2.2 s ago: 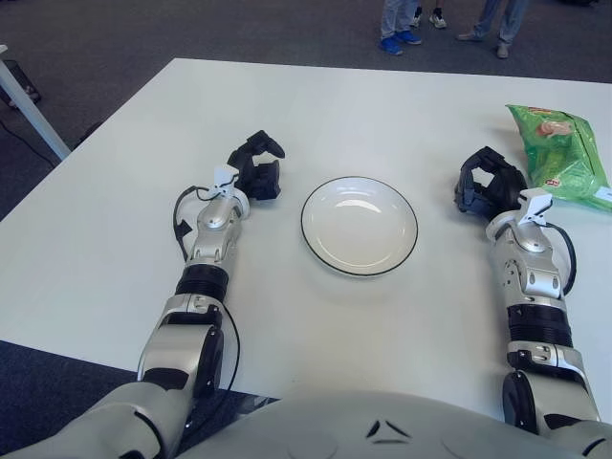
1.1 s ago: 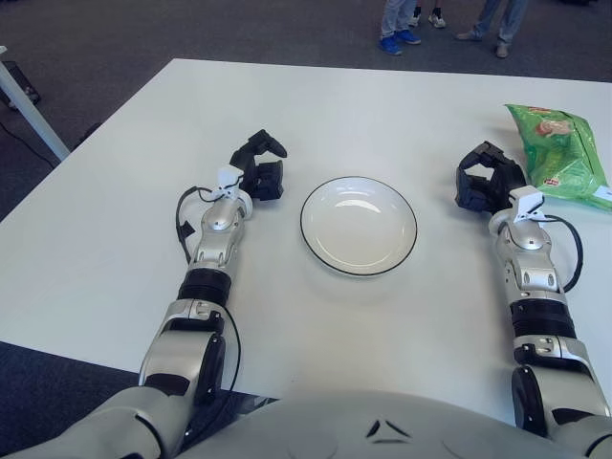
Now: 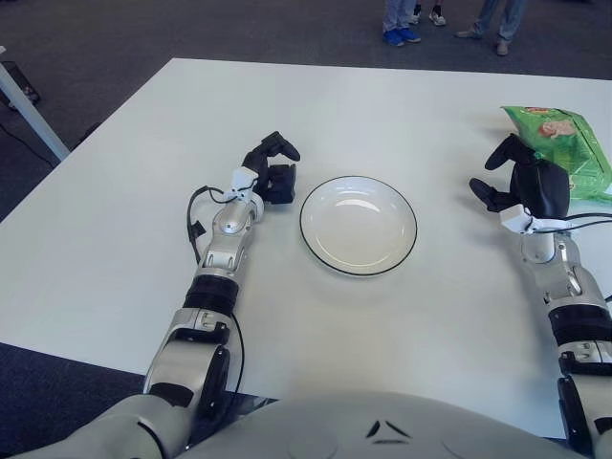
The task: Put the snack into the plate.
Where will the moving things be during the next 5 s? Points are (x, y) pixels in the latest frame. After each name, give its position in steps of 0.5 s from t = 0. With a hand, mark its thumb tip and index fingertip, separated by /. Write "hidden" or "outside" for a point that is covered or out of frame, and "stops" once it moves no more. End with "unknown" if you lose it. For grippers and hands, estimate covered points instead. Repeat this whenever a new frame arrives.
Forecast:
green chip bag: (562, 154) (560, 153) (560, 153) (560, 153) (559, 152) (557, 150) (555, 147) (552, 143) (545, 142) (536, 145) (515, 148)
right robot hand: (471, 182)/(488, 167) (483, 171)/(502, 150) (500, 157)/(522, 133) (528, 146)/(554, 123) (542, 144)/(568, 114) (557, 141)/(582, 105) (556, 143)/(581, 107) (550, 148)/(573, 114) (538, 154)/(559, 122) (530, 154)/(546, 123) (513, 155)/(520, 124)

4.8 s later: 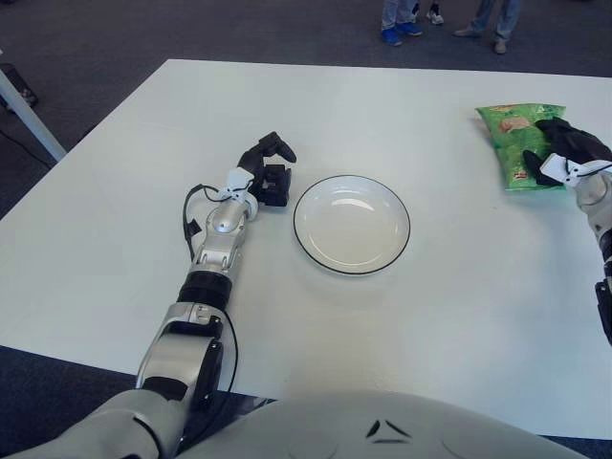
green chip bag: (529, 146) (497, 152) (475, 161) (467, 166) stops
right robot hand: (524, 153)/(536, 123) (500, 161)/(499, 126) (488, 176)/(478, 136) (483, 183)/(466, 142) (486, 183)/(469, 141) (490, 172)/(477, 130) (487, 154)/(481, 108) (475, 142)/(474, 95) (459, 144)/(458, 103) (449, 153)/(445, 117) (445, 160)/(440, 126)

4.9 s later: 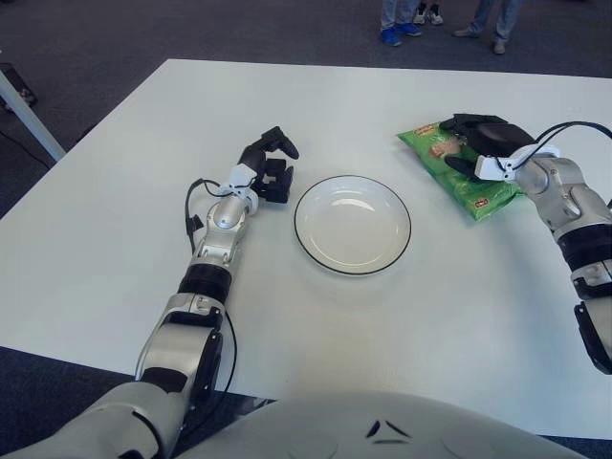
green chip bag: (467, 166) (466, 165) (470, 165) (474, 164) (484, 168) (493, 172) (502, 176) (498, 173) (491, 169) (476, 161) (479, 179)
right robot hand: (446, 159)/(441, 125) (443, 164)/(436, 129) (443, 166)/(440, 131) (443, 167)/(445, 134) (448, 167)/(450, 136) (454, 167)/(456, 139) (460, 167)/(462, 142) (460, 155)/(464, 132) (460, 142)/(465, 122) (456, 130)/(460, 109) (452, 149)/(453, 129)

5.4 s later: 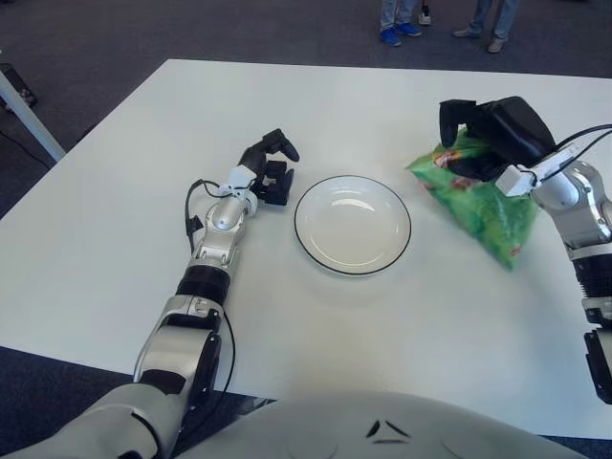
green chip bag: (482, 193) (485, 198) (489, 204) (493, 207) (489, 206) stops
right robot hand: (448, 164)/(447, 145) (447, 168)/(448, 148) (447, 171)/(449, 151) (451, 171)/(453, 153) (454, 165)/(459, 142) (449, 166)/(454, 133) (447, 166)/(438, 116) (463, 170)/(454, 119) (480, 169)/(474, 119) (491, 167)/(489, 118) (494, 176)/(491, 129)

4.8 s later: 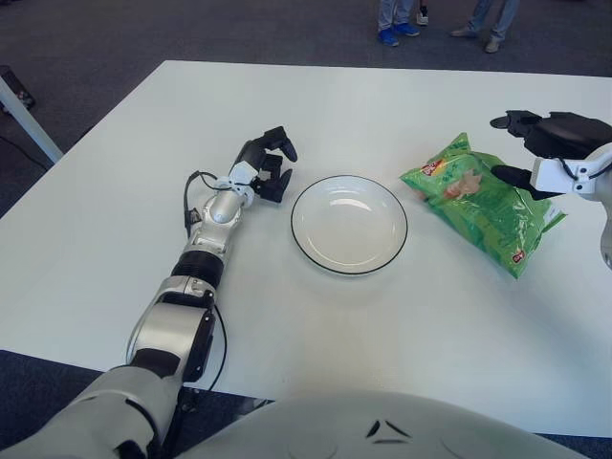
green chip bag: (486, 204) (486, 204) (485, 205) (483, 205) (482, 199) (481, 192) (482, 186) (487, 180) (489, 179) (492, 171) (495, 161)
right robot hand: (491, 169)/(491, 122) (494, 186)/(488, 139) (489, 203)/(481, 155) (482, 211)/(476, 161) (474, 209)/(473, 158) (466, 207)/(470, 156) (463, 205)/(471, 154) (468, 203)/(479, 155) (476, 197)/(483, 157) (481, 187)/(490, 147) (485, 173)/(496, 133)

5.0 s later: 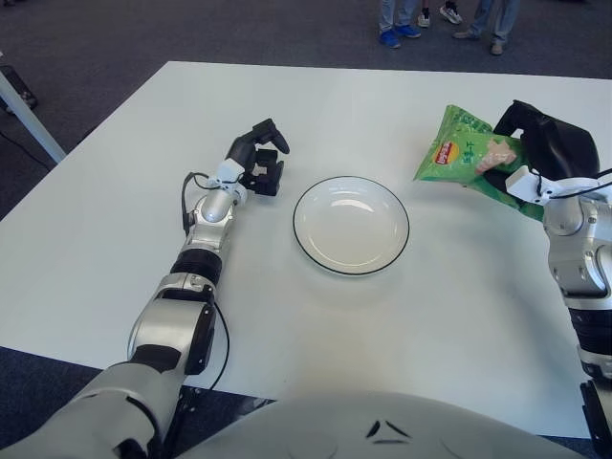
green chip bag: (495, 161) (482, 138) (456, 116) (427, 127) (399, 139) (375, 157) (366, 178) (367, 193) (370, 205) (372, 216) (370, 217)
right robot hand: (485, 173)/(496, 133) (471, 152)/(483, 109) (444, 134)/(450, 86) (422, 143)/(422, 98) (401, 152)/(394, 110) (385, 166)/(372, 127) (381, 182)/(362, 146) (382, 194)/(360, 160) (385, 204)/(359, 173) (390, 221)/(360, 186) (398, 231)/(357, 186)

